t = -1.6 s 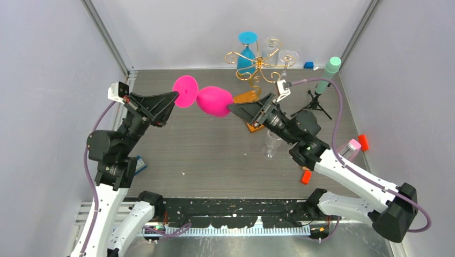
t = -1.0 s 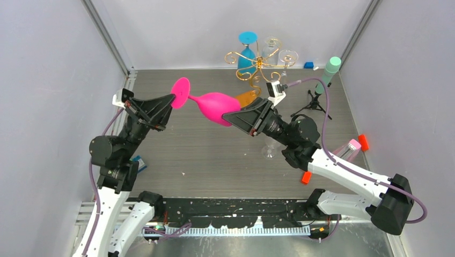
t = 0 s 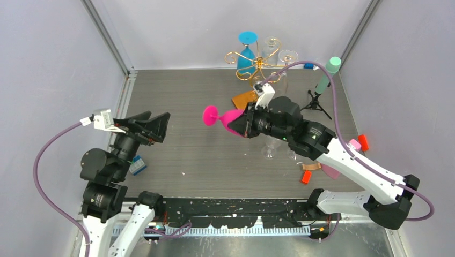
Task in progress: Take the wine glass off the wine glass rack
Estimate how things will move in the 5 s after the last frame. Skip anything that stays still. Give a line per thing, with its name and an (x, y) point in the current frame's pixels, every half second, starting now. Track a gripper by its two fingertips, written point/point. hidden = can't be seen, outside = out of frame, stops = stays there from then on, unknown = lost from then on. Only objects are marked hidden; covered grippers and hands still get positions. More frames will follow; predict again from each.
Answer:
pink wine glass: (229, 120) (238, 133) (247, 145) (248, 148) stops
robot's left gripper: (150, 111)/(168, 111) (150, 120)/(170, 118) (157, 120)/(177, 121) (157, 120)/(178, 122) (157, 119)/(178, 120) (156, 119)/(177, 120) (156, 119)/(177, 119) (153, 119)/(174, 118) stops
robot's right gripper: (230, 124)/(230, 124) (240, 140)/(240, 139) (241, 147)/(241, 147) (239, 151)/(245, 149) (234, 138)/(245, 135) (276, 85)/(286, 89) (296, 59)/(300, 65) (294, 57)/(299, 63) (294, 56)/(298, 61) (293, 55)/(297, 60) (293, 54)/(295, 57)

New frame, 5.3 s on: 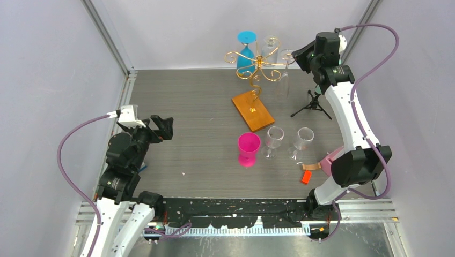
clear champagne flute: (285, 75) (291, 77) (294, 78) (290, 74) (285, 71) (289, 63) (300, 60) (288, 73) (249, 96) (212, 115) (200, 120)
robot's left gripper: (149, 119)/(171, 117) (149, 119)/(171, 117) (148, 119)/(170, 117) (148, 119)/(170, 117) (148, 119)/(170, 117) (148, 119)/(170, 117) (148, 119)/(170, 117) (156, 120)/(177, 119) (178, 114)/(195, 120) (190, 107)/(202, 121) (200, 109)/(204, 116)
robot's right gripper: (294, 54)/(296, 57) (297, 54)/(299, 55) (298, 56)/(299, 57) (294, 57)/(294, 58) (290, 50)/(290, 51) (291, 42)/(291, 43) (306, 39)/(306, 41) (302, 55)/(303, 56) (262, 73)/(262, 74) (211, 94)/(211, 95) (203, 97)/(203, 98)

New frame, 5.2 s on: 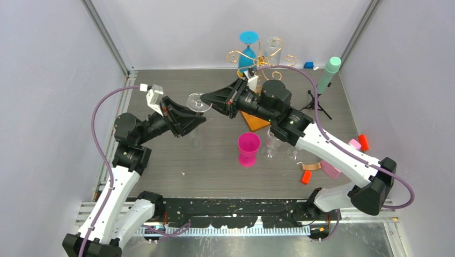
clear champagne flute: (198, 121) (195, 121) (175, 109) (163, 106) (161, 105) (161, 105) (169, 109) (193, 113) (215, 137) (223, 144) (225, 147)
robot's left gripper: (202, 112)/(205, 116) (201, 113)/(201, 114) (169, 90)/(170, 90) (147, 89)/(147, 89) (148, 90)/(148, 89) (148, 90)/(148, 90) (152, 106)/(152, 100) (147, 124)/(161, 117) (142, 121)/(164, 117) stops
robot's right gripper: (201, 98)/(202, 99) (200, 95)/(204, 106) (217, 109)/(222, 116) (197, 119)/(200, 122) (188, 118)/(190, 120) (184, 116)/(185, 116) (185, 114)/(185, 114) (202, 117)/(202, 117) (220, 142)/(221, 142) (225, 148)/(225, 148) (226, 152)/(227, 151)

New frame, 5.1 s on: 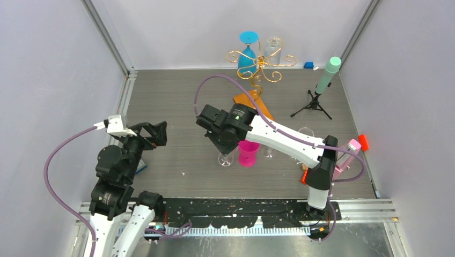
robot's left gripper: (142, 123)/(165, 121) (142, 123)/(165, 121) (143, 122)/(166, 119) (179, 97)/(196, 94) (192, 76)/(206, 72) (183, 84)/(200, 83) (179, 90)/(198, 88) (178, 90)/(196, 88) stops
robot's right gripper: (226, 152)/(226, 152) (218, 154)/(225, 147) (210, 138)/(221, 130) (249, 95)/(260, 96) (276, 54)/(285, 60) (256, 44)/(263, 50) (254, 38)/(259, 44) (254, 38)/(259, 43) (254, 34)/(258, 40) stops

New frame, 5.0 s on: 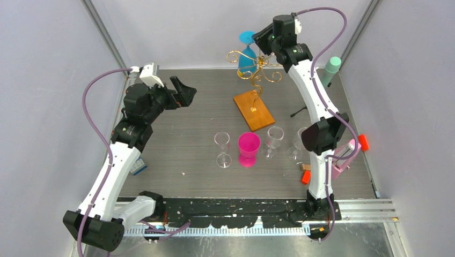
blue wine glass: (248, 55) (249, 55) (247, 56) (249, 55) (250, 50) (252, 50) (255, 52) (255, 45) (253, 48) (254, 54) (252, 54)
robot's right gripper: (253, 37)/(256, 42) (252, 32)/(254, 37) (250, 36)/(251, 38) (251, 36)/(251, 36) (254, 30)/(254, 30) (258, 32)/(258, 32) (262, 33)/(262, 33) (264, 26)/(264, 26) (262, 28)/(262, 28) (262, 36)/(262, 36) (262, 35)/(262, 35)

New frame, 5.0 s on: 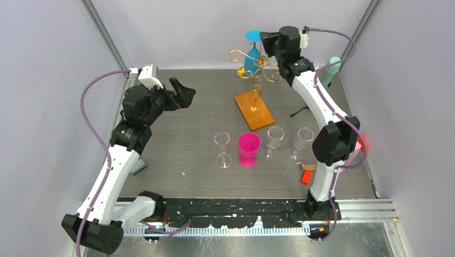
blue wine glass: (252, 54) (249, 56) (245, 58) (239, 55) (228, 47) (212, 48) (222, 64) (226, 75) (226, 76) (224, 75) (218, 78)
robot's left gripper: (175, 92)/(194, 90) (174, 92)/(194, 90) (174, 92)/(194, 90) (174, 92)/(194, 90) (174, 92)/(194, 90) (175, 93)/(194, 90) (187, 92)/(200, 88) (202, 90)/(204, 84) (197, 90)/(200, 85) (202, 85)/(197, 80) (201, 84)/(200, 83)
robot's right gripper: (262, 35)/(262, 35) (256, 37)/(256, 37) (251, 38)/(251, 38) (247, 32)/(247, 33) (231, 27)/(231, 27) (215, 29)/(215, 29) (242, 37)/(242, 37) (241, 57)/(241, 57) (251, 54)/(251, 54) (251, 54)/(251, 54) (244, 57)/(244, 57)

